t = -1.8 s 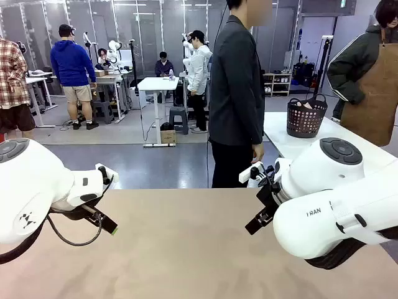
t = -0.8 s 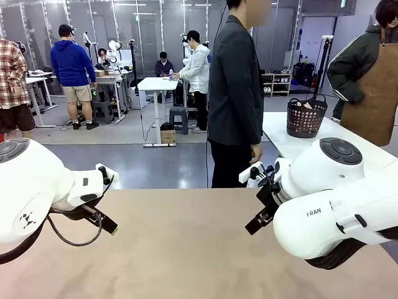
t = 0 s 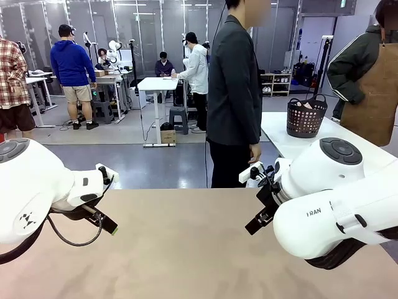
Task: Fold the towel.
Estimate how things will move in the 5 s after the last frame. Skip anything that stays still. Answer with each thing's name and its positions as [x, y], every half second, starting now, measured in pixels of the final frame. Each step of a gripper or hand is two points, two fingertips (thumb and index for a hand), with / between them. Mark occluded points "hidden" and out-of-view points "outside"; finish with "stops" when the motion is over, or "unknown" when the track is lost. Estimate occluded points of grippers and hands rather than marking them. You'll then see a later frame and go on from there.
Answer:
black perforated basket: [306, 118] [306, 118] [306, 118] [306, 118] [306, 118] [306, 118] [306, 118] [292, 124] [269, 133] [241, 147] [239, 171]
pink towel: [305, 118] [305, 118] [305, 118] [305, 118] [305, 118] [305, 118] [305, 118] [291, 124] [267, 135] [241, 149] [238, 169]
hand on the left: [258, 159]/[252, 163] [257, 159]/[251, 163] [257, 158]/[251, 162] [257, 158]/[251, 162] [258, 156]/[252, 160] [260, 152]/[254, 156] [282, 122]/[283, 128] [278, 110]/[283, 117] [249, 119]/[253, 126] [214, 128]/[217, 138] [208, 140]/[208, 152]
hand on the right: outside outside outside outside outside outside [297, 98]/[305, 100] [283, 105]/[291, 106] [259, 116]/[266, 116] [240, 125]/[247, 125] [248, 139]/[256, 140]
robot's left gripper: [113, 232]/[93, 218] [115, 215]/[95, 205] [86, 180]/[74, 184] outside outside outside stops
robot's right gripper: [270, 217]/[249, 232] [273, 198]/[250, 210] [295, 164]/[276, 160] [373, 164]/[371, 141] outside outside stops

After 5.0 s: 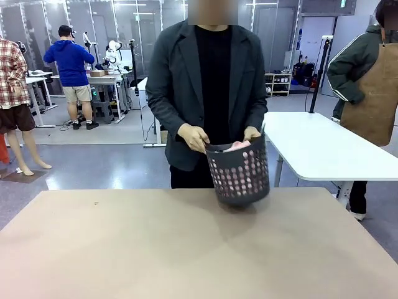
black perforated basket: [239, 171] [264, 191] [274, 199] stops
pink towel: [238, 169] [260, 189] [268, 201] [266, 156] [185, 164] [159, 195] [170, 206] [173, 203] [174, 197] [161, 172] [162, 166]
hand on the left: [208, 140]/[208, 152] [251, 141]/[257, 148] [273, 173]/[280, 182] [246, 123]/[248, 136] [181, 115]/[177, 129] [159, 143]/[159, 158] [177, 149]/[176, 161] [180, 148]/[176, 158] [150, 159]/[147, 171] [98, 118]/[99, 128] [90, 109]/[100, 120]
hand on the right: [248, 139]/[256, 140] [269, 156]/[276, 157] [277, 163]/[284, 164] outside [279, 163]/[285, 165] [269, 159]/[281, 161] [230, 147]/[234, 153] [202, 138]/[194, 147] [212, 132]/[204, 141] [222, 111]/[211, 119] [244, 109]/[230, 116]

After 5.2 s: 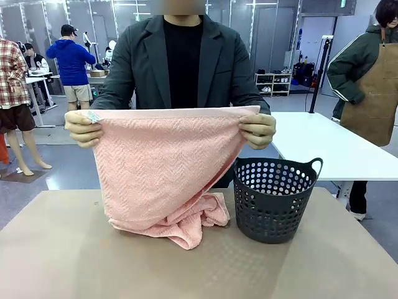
pink towel: [165, 169] [168, 174] [168, 176] [169, 176] [169, 174] stops
hand on the right: [252, 114]/[239, 120] [258, 123]/[243, 131] [256, 124]/[242, 133] [258, 125]/[245, 132] [259, 123]/[246, 129] [258, 122]/[246, 129] [259, 121]/[246, 128] [259, 121]/[247, 127] stops
robot's left gripper: outside outside outside outside [3, 111]/outside outside [23, 94]/[24, 83] [64, 99]/[79, 80] [74, 103]/[89, 85] [78, 106]/[93, 87] [100, 124]/[113, 106]
robot's right gripper: outside outside outside outside/[397, 99] [357, 112]/[343, 106] [358, 111]/[345, 105] [327, 85]/[319, 90] [256, 72]/[262, 89] [249, 74]/[256, 92] [244, 78]/[251, 95] [234, 100]/[237, 117]

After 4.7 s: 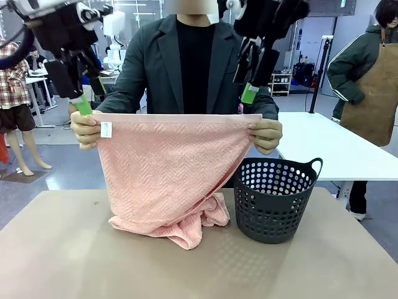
hand on the right: [260, 119]/[249, 126] [260, 118]/[249, 125] [260, 117]/[250, 124] [260, 116]/[250, 123] [259, 116]/[250, 122] [258, 116]/[249, 122] [258, 115]/[250, 122] [254, 121]/[248, 128] [242, 147]/[240, 155] [229, 174]/[231, 183] [215, 183]/[221, 193]
robot's left gripper: [88, 115]/[103, 97] [106, 128]/[118, 110] [113, 138]/[124, 121] [119, 140]/[124, 132] [118, 138]/[121, 133] [119, 135]/[119, 135] stops
robot's right gripper: [238, 86]/[244, 104] [230, 106]/[232, 123] [227, 117]/[228, 134] [224, 131]/[224, 139] [225, 135]/[225, 138] stops

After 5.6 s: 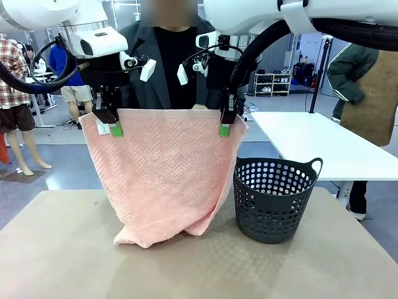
pink towel: [164, 169] [168, 162] [170, 161] [170, 161] [168, 163] [167, 165] [166, 167] [166, 168] [168, 168] [167, 166] [163, 166]
hand on the left: outside outside outside [174, 104]/[169, 112] [112, 98]/[108, 107] [93, 102]/[91, 111] [91, 105]/[85, 116] [90, 108]/[85, 118] [88, 107]/[92, 112] [85, 105]/[91, 111] [81, 103]/[89, 112]
hand on the right: [194, 110]/[200, 115] [216, 98]/[211, 105] [213, 102]/[203, 108] [222, 104]/[213, 110] [241, 105]/[235, 110] [245, 104]/[240, 111] [250, 107]/[245, 120] [248, 113]/[241, 128] [246, 113]/[237, 122] [246, 103]/[237, 110] [237, 102]/[231, 111]
robot's left gripper: [119, 135]/[119, 135] [119, 135]/[119, 135] [119, 135]/[119, 135] [119, 135]/[119, 135] [119, 135]/[119, 135] [119, 135]/[119, 135] [119, 135]/[119, 135] [119, 136]/[120, 134] [112, 139]/[123, 122] [111, 127]/[122, 109] [109, 102]/[119, 83]
robot's right gripper: [223, 135]/[223, 136] [223, 135]/[223, 136] [223, 135]/[223, 136] [223, 135]/[223, 136] [223, 135]/[223, 136] [223, 135]/[223, 136] [223, 135]/[223, 136] [223, 135]/[223, 136] [223, 128]/[224, 138] [225, 112]/[225, 128] [226, 82]/[227, 102]

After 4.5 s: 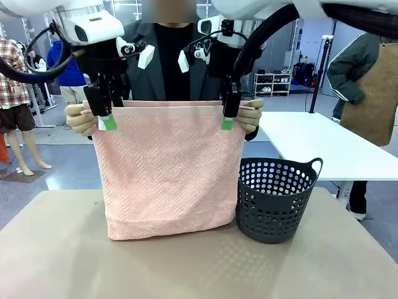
hand on the left: [85, 105]/[91, 111] [81, 103]/[89, 112] [79, 101]/[89, 111] [75, 96]/[87, 105] [77, 95]/[88, 104] [77, 96]/[87, 104] [76, 96]/[86, 105] [78, 96]/[87, 106] [78, 98]/[88, 109] [88, 145]/[91, 162] [104, 205]/[101, 218]
hand on the right: [246, 103]/[237, 110] [237, 102]/[231, 111] [244, 97]/[233, 108] [243, 97]/[234, 106] [244, 97]/[236, 106] [243, 96]/[235, 105] [242, 96]/[235, 105] [243, 97]/[237, 105] [243, 101]/[237, 109] outside outside
robot's left gripper: [111, 127]/[122, 109] [109, 102]/[119, 83] [112, 111]/[121, 93] [111, 119]/[119, 102] [116, 124]/[118, 119] stops
robot's right gripper: [225, 112]/[225, 128] [226, 82]/[227, 102] [216, 89]/[218, 108] [210, 104]/[212, 122] [208, 118]/[209, 124] [208, 121]/[208, 122] stops

